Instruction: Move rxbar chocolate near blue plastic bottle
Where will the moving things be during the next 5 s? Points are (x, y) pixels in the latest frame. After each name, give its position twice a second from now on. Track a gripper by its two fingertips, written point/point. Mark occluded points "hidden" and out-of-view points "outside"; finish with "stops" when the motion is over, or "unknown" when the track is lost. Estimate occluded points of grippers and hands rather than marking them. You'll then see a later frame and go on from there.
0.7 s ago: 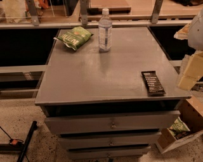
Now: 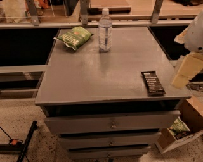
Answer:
black chocolate rxbar: (153, 83) (153, 83) (153, 83) (153, 83) (153, 83) (153, 82) (152, 82) (151, 82) (151, 81) (151, 77) (145, 69)
robot gripper: (177, 86)/(176, 40) (167, 88)/(172, 48) (157, 89)/(169, 56) (150, 91)/(166, 63) (146, 95)/(162, 69) (148, 95)/(160, 74) (149, 93)/(157, 79) (151, 91)/(155, 83) (151, 90)/(156, 81) (151, 85)/(156, 77) (145, 77)/(150, 70)

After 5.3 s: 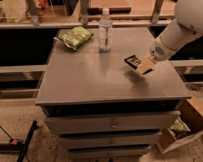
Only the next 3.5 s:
black chocolate rxbar: (139, 65) (128, 62) (117, 59) (113, 56) (113, 53) (112, 52) (114, 53) (115, 55)
robot gripper: (139, 72)/(144, 65) (129, 69)/(133, 62) (118, 66)/(122, 59) (114, 63)/(118, 56) (114, 60)/(118, 54) (113, 59)/(117, 53) (113, 59)/(119, 51) (114, 58)/(120, 49)

